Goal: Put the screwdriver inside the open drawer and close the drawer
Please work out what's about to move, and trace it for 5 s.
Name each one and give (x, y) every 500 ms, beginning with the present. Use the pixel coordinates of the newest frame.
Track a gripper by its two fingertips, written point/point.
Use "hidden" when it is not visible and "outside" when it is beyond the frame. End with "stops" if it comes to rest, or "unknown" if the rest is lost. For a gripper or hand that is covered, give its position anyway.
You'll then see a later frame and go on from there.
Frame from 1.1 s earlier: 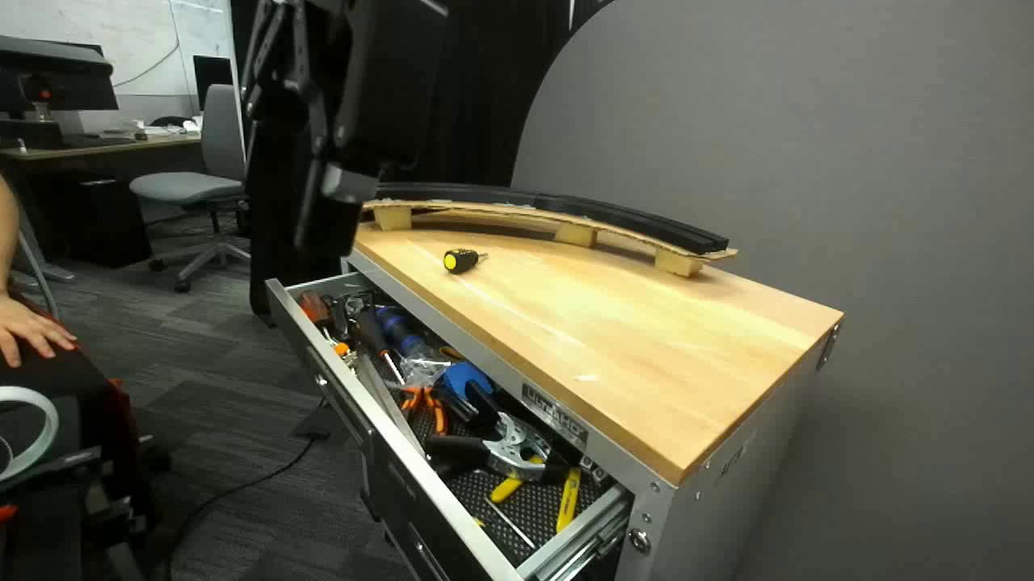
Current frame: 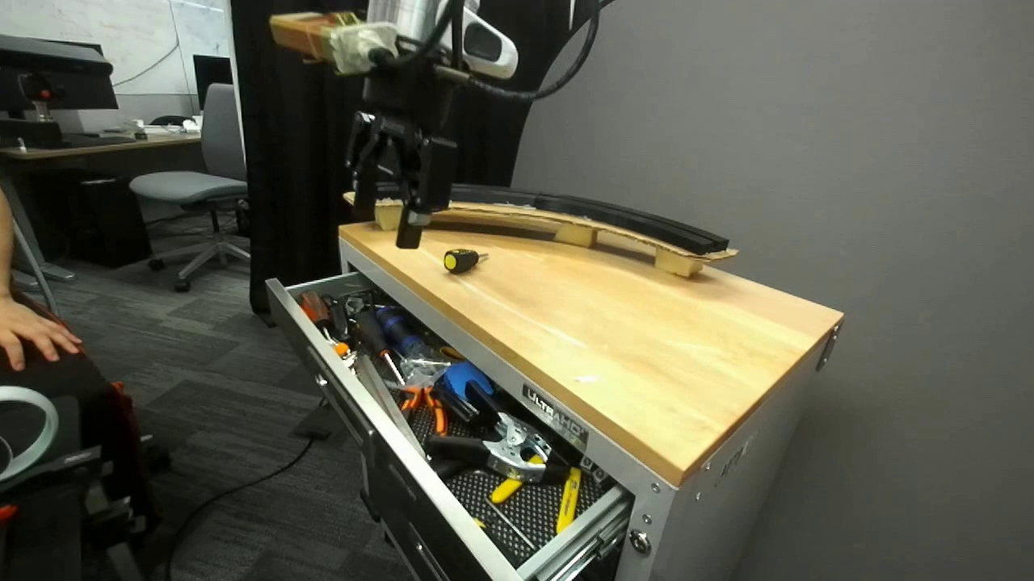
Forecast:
black and yellow stubby screwdriver: (464, 260) (464, 260) (464, 260) (466, 262) (467, 262) (466, 261) (465, 260) (465, 260) (461, 263) (446, 274) (429, 300)
gripper: (408, 249)/(365, 222) (463, 268)/(424, 247) (482, 273)/(444, 253) (469, 283)/(453, 274) (473, 282)/(460, 273) (471, 269)/(444, 248) (470, 258)/(450, 233) (485, 274)/(474, 247) (475, 286)/(470, 266) (453, 285)/(452, 276) (437, 307)/(436, 299)

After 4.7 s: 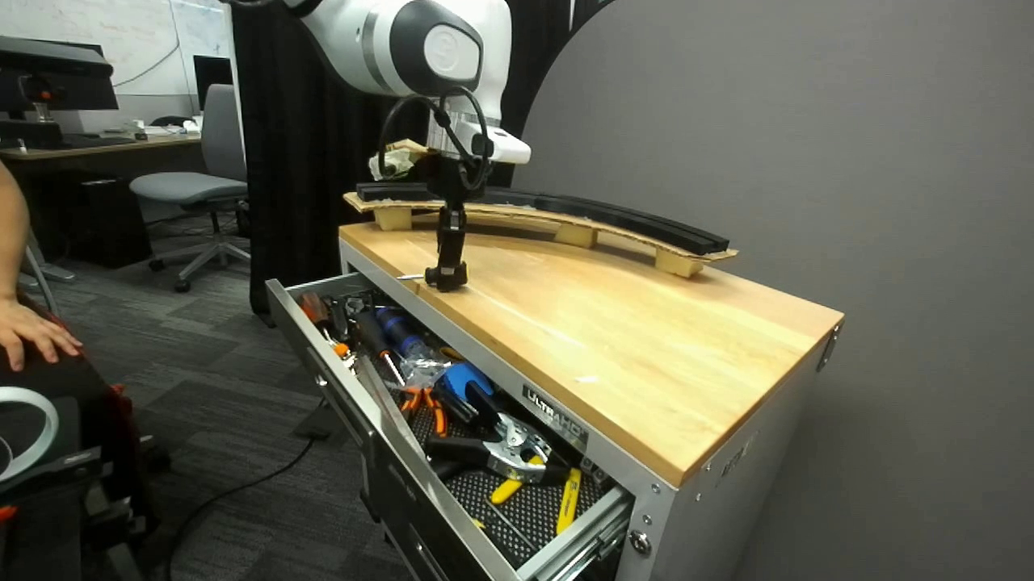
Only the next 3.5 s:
black and yellow stubby screwdriver: (439, 278) (423, 311) (407, 343) hidden hidden hidden hidden hidden
black metal tool drawer: (439, 423) (439, 423) (439, 423) (439, 423) (446, 420) (467, 410) (494, 397) (503, 393)
gripper: (446, 291)/(445, 283) (430, 317)/(430, 309) (410, 360)/(408, 336) (339, 403)/(328, 365) (355, 443)/(349, 424) (394, 412)/(394, 412) (441, 399)/(441, 398) (453, 395)/(452, 394)

